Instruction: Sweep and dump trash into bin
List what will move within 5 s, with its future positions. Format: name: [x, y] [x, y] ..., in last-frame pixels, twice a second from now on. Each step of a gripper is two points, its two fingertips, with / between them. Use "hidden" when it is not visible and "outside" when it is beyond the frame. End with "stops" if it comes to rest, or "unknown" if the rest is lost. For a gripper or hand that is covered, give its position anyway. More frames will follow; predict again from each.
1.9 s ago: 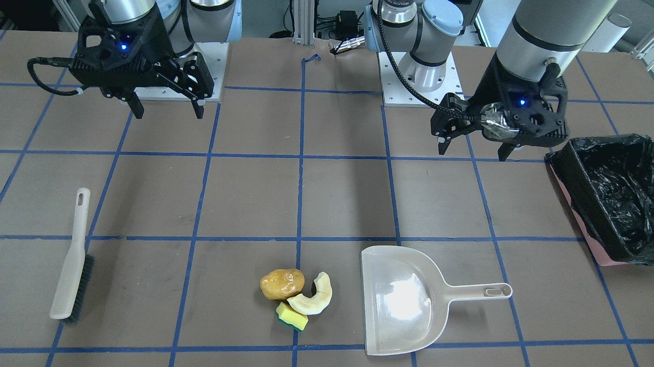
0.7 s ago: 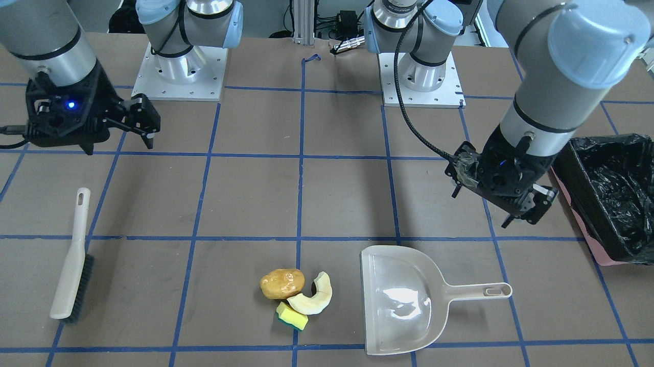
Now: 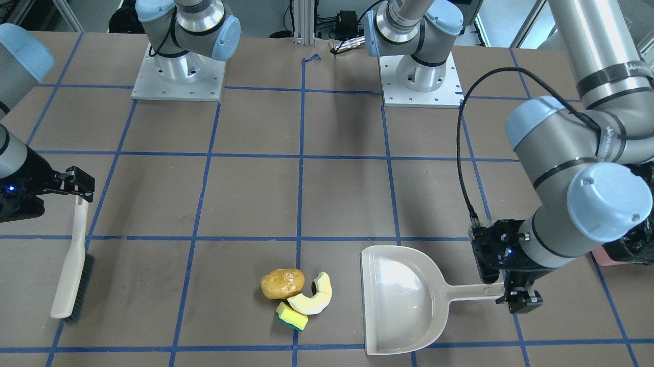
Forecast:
white hand brush: [74, 265] [74, 265] [74, 265] [76, 264] [79, 263] [77, 265] [80, 264] [84, 261] stops
robot's left gripper: [500, 296]/[486, 253] [489, 314]/[482, 271] [489, 314]/[482, 272] [485, 312]/[479, 273] [480, 305]/[477, 282] [478, 303]/[476, 285] stops
robot's right gripper: [94, 200]/[48, 208] [96, 210]/[55, 216] [99, 208]/[61, 212] [101, 207]/[67, 211] [98, 206]/[84, 207] [92, 206]/[88, 206] [95, 207]/[89, 207] [104, 206]/[81, 208] [101, 206]/[83, 208] [102, 207]/[87, 209] [101, 207]/[90, 209]

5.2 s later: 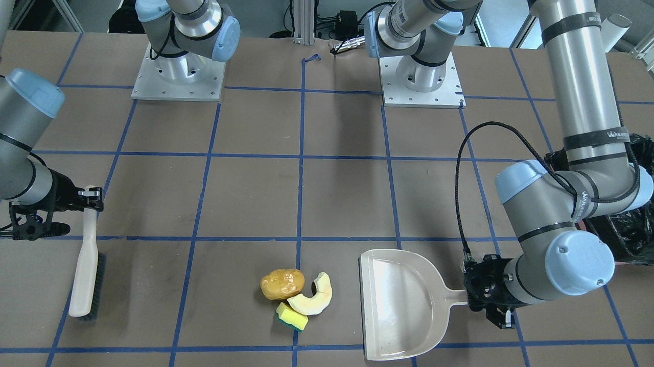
white hand brush: [87, 263] [139, 271] [192, 279] [238, 284] [259, 278] [282, 273] [307, 273] [333, 273] [359, 271] [373, 271] [352, 280]
brown potato: [282, 283] [282, 283] [282, 283] [285, 283] [297, 280] [313, 277] [338, 275] [363, 273] [388, 274] [398, 275] [397, 275]
pale curved melon slice: [314, 298] [314, 298] [314, 298] [315, 298] [319, 299] [327, 300] [347, 300] [368, 301] [393, 301] [403, 302] [403, 303]
yellow and green sponge: [292, 317] [292, 317] [292, 317] [293, 317] [294, 316] [302, 316] [327, 318] [352, 319] [381, 318] [394, 319] [389, 325]
robot's right gripper: [105, 208]/[93, 209] [149, 211]/[137, 212] [215, 219]/[203, 218] [258, 223]/[247, 221] [281, 218]/[270, 216] [303, 212]/[292, 210] [323, 213]/[313, 212] [348, 210]/[337, 209] [372, 207]/[361, 206] [385, 206]/[374, 206] [359, 218]/[347, 218]

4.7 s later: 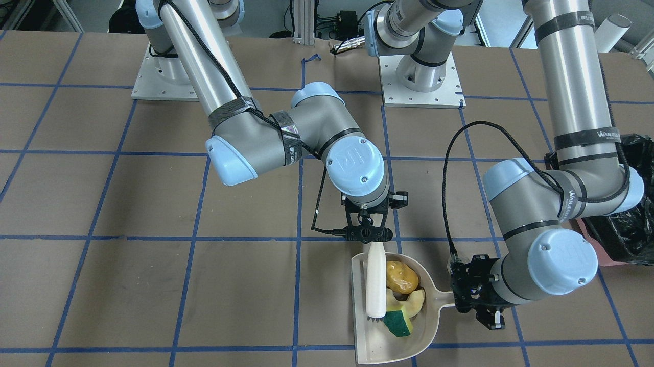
white hand brush: [376, 272] [332, 288] [234, 291] [120, 287] [80, 282] [71, 280] [72, 275] [75, 271] [77, 268] stops
white dustpan: [405, 306] [404, 306] [411, 304] [427, 298] [464, 279] [532, 234] [579, 201] [606, 184] [625, 174] [644, 165] [649, 165]
brown potato: [400, 276] [394, 274] [399, 271] [414, 263] [450, 244] [518, 204] [564, 173] hidden hidden hidden hidden
pale curved melon slice: [405, 303] [401, 304] [406, 302] [421, 296] [456, 277] [523, 234] [568, 201] [597, 182] [622, 170] [646, 157] hidden
yellow and green sponge: [396, 320] [383, 330] [388, 331] [409, 323] [447, 303] [519, 256] [566, 222] [595, 202] [619, 190] [643, 177] hidden
robot's left gripper: [468, 305]/[465, 290] [468, 305]/[465, 290] [470, 306]/[467, 291] [495, 297]/[491, 281] [540, 277]/[535, 261] [599, 249]/[595, 234] outside/[650, 200] outside outside outside outside
robot's right gripper: [377, 211]/[366, 211] [335, 225]/[324, 224] [244, 232]/[232, 231] [144, 224]/[132, 223] [101, 224]/[89, 223] [93, 223]/[81, 222] [97, 218]/[86, 218] [96, 214]/[84, 214] [97, 214]/[84, 213] [98, 214]/[66, 212] [87, 203]/[42, 199]

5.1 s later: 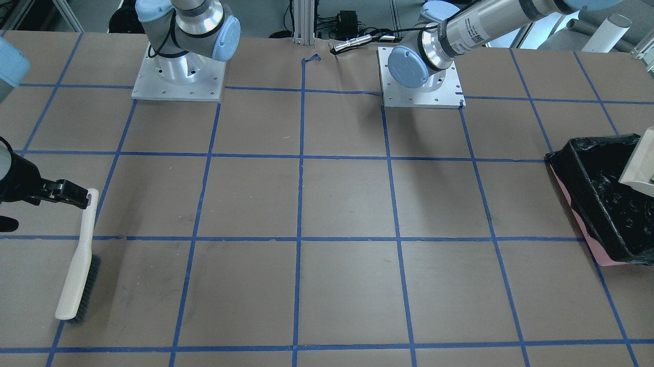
white dustpan: [649, 166] [648, 173] [647, 180] [647, 185] [645, 183] [644, 180] [644, 174] [645, 168] [619, 180] [566, 210] [517, 240]
brown potato: hidden hidden hidden hidden hidden [622, 151] [617, 158] [613, 165] stops
pale curved melon slice: hidden hidden hidden hidden hidden [632, 165] [619, 172] [607, 178] [601, 181] stops
robot's left gripper: outside outside outside outside outside outside outside outside outside outside [597, 268]/[595, 252]
robot's right gripper: [87, 194]/[40, 190] [127, 161]/[73, 154] [178, 147]/[122, 142] [187, 132]/[134, 129] stops

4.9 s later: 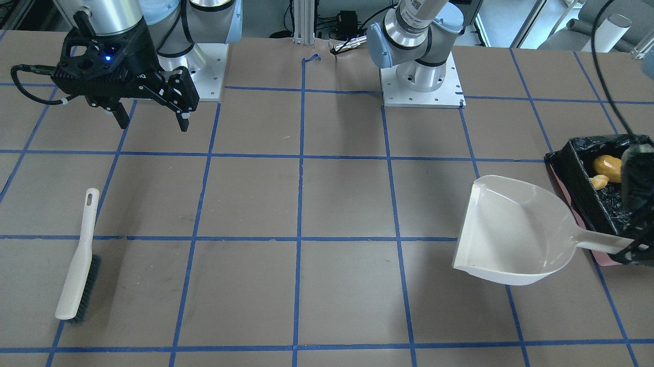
white dustpan: [526, 232] [491, 261] [456, 290] [428, 311] [425, 306] [422, 301] stops
robot's left gripper: [620, 260]/[619, 244] [541, 291]/[538, 274] [508, 310]/[504, 293] [496, 309]/[492, 294] [490, 304]/[486, 289] [488, 300]/[485, 284] [486, 299]/[483, 283] [489, 309]/[480, 277] [481, 290]/[464, 253] [483, 208]/[454, 176] [481, 156]/[443, 137]

